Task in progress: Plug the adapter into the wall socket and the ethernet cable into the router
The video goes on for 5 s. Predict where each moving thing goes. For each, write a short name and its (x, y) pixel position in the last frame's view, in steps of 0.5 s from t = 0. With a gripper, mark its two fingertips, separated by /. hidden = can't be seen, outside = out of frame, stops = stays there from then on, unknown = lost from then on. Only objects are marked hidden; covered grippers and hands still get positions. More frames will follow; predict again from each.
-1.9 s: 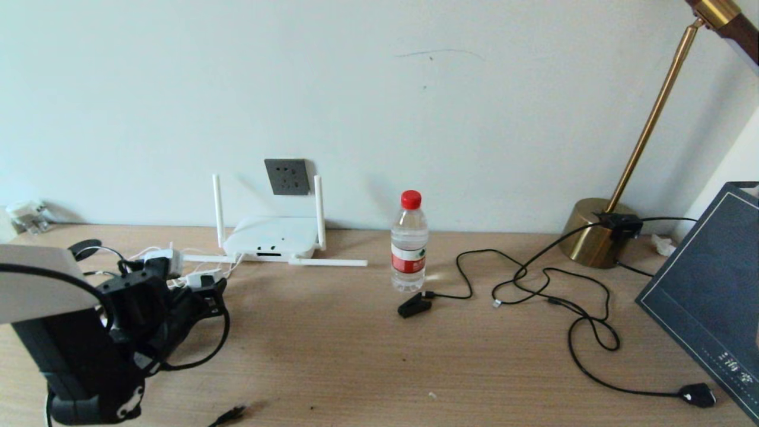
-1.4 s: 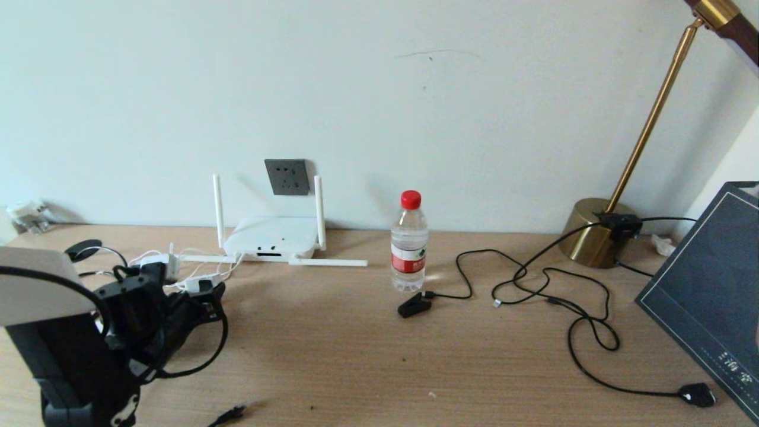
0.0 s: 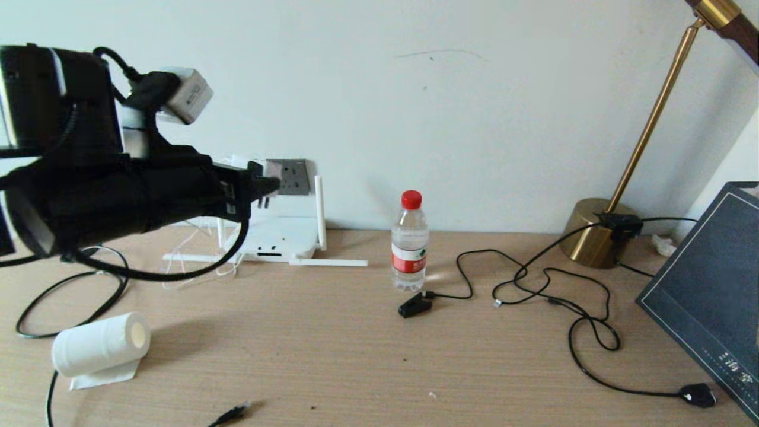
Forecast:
white power adapter: (256, 179) (321, 170) (396, 170) (431, 174) (450, 165) (453, 151) (466, 156) (477, 158) (479, 156) (481, 153) (496, 140)
robot's left gripper: (229, 164)/(264, 172) (296, 145)/(328, 161) (374, 144)/(407, 163) (413, 153)/(447, 176) (425, 135)/(461, 159) (426, 125)/(464, 148) (444, 132)/(482, 157) (451, 133)/(489, 160) (455, 136)/(493, 163) (459, 123)/(504, 153) (440, 115)/(506, 155)
robot's right gripper: outside outside (756, 267)/(754, 268) (577, 117)/(554, 192) (480, 56)/(463, 163) (470, 78)/(455, 186) (459, 85)/(445, 196) (447, 113)/(438, 185) (443, 126)/(438, 179) (443, 127)/(438, 179) (449, 122)/(443, 174)

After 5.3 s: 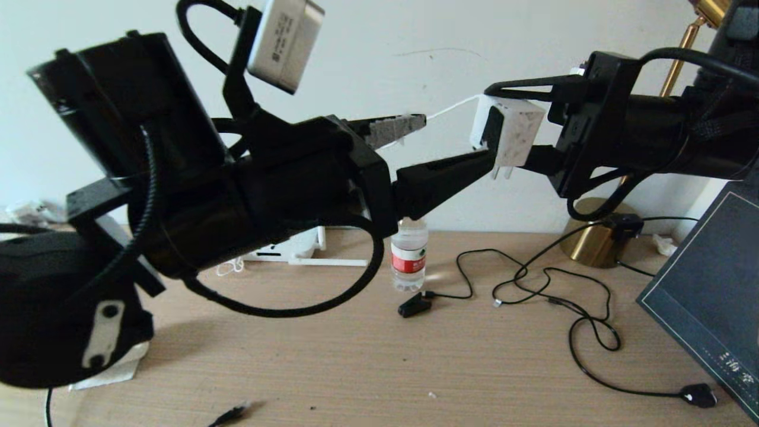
white power adapter: (506, 130) (497, 126) (433, 159) (425, 181) (407, 199) (395, 210) hidden hidden (390, 211) stops
robot's left gripper: (412, 105)/(484, 140) (328, 83)/(411, 101) (211, 93)/(289, 113) (204, 120)/(289, 173) (243, 147)/(323, 199) (290, 144)/(378, 158) (308, 197)/(399, 194) (327, 200)/(416, 192) (326, 194)/(407, 184) (361, 195)/(384, 193) (366, 201)/(386, 199)
robot's right gripper: (481, 92)/(471, 145) (475, 82)/(465, 133) (412, 124)/(413, 162) (407, 151)/(412, 182) (373, 177)/(383, 209) (369, 188)/(382, 213) (370, 186)/(385, 208) (361, 187)/(378, 209) (364, 183)/(382, 206) (360, 186)/(378, 210) (355, 195)/(374, 217)

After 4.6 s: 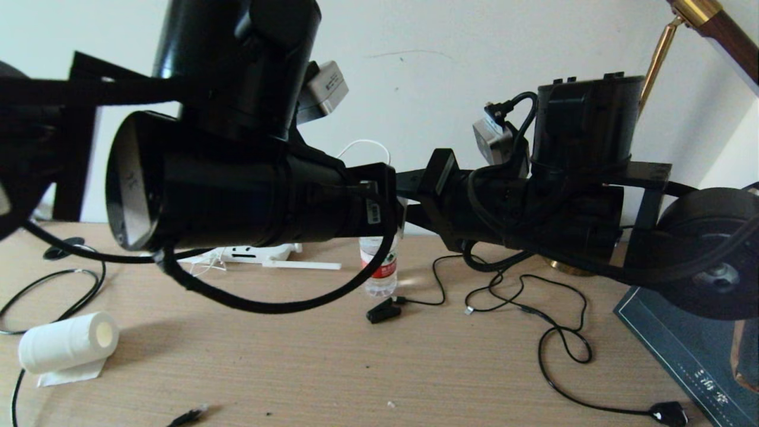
white power adapter: (390, 211) (387, 212) (384, 213) (318, 201) (248, 189) (235, 173) (227, 165) (232, 180) (228, 205) (223, 243) (217, 312)
robot's left gripper: (363, 196)/(383, 194) (366, 202)/(386, 200) (361, 212)/(380, 210) (291, 191)/(310, 187) (211, 183)/(229, 181) (195, 153)/(211, 151) (209, 168)/(222, 166) (214, 176)/(226, 174) (208, 186)/(221, 185) (187, 254)/(202, 252) (189, 311)/(206, 307)
robot's right gripper: (358, 189)/(376, 212) (353, 194)/(376, 221) (354, 179)/(390, 222) (404, 193)/(439, 213) (576, 221)/(577, 221) (756, 187)/(757, 187) outside outside outside outside outside

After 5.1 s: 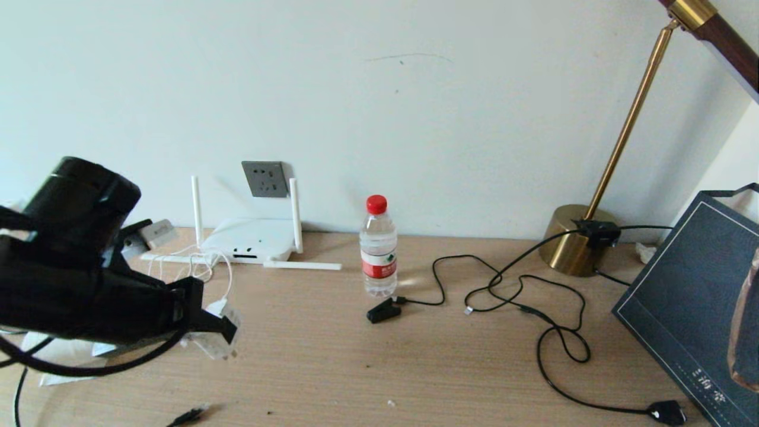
white power adapter: (216, 330) (223, 361) (227, 367) stops
robot's left gripper: (194, 322)/(211, 316) (207, 352)/(224, 346) (211, 359)/(227, 355) (212, 360)/(228, 356) (210, 359)/(227, 356) (209, 357)/(226, 353) (210, 359)/(226, 355) (199, 360)/(231, 354) (186, 360)/(242, 350) (160, 319)/(225, 323) (142, 258)/(181, 318)

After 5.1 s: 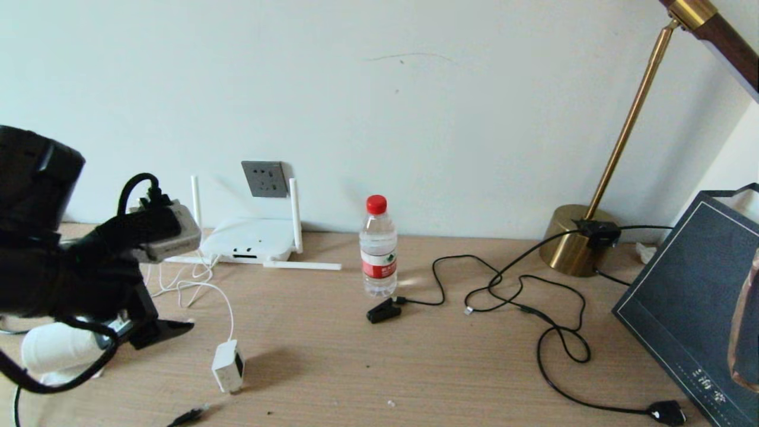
robot's left gripper: (147, 252)/(182, 315) (189, 230)/(180, 305) (217, 233)/(195, 304) (238, 243)/(204, 304) (243, 292)/(198, 353) (214, 294)/(159, 353) (246, 310)/(191, 361) (254, 321)/(197, 371) (252, 335)/(194, 387) (247, 338)/(193, 387) (232, 361)/(216, 376)

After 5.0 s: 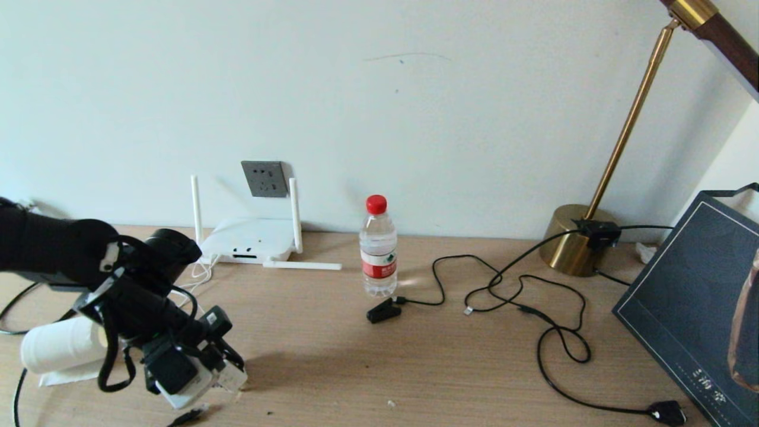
white power adapter: (225, 371) (222, 386) (220, 347) (220, 279) (223, 225) (236, 210) (248, 205) (251, 203) (249, 193) stops
robot's left gripper: (232, 361)/(216, 376) (225, 373)/(211, 390) (233, 352)/(231, 373) (212, 236)/(224, 238) (199, 209)/(214, 208) (221, 197)/(234, 198) (239, 197)/(251, 198) (242, 197)/(255, 198) (239, 184)/(251, 184) stops

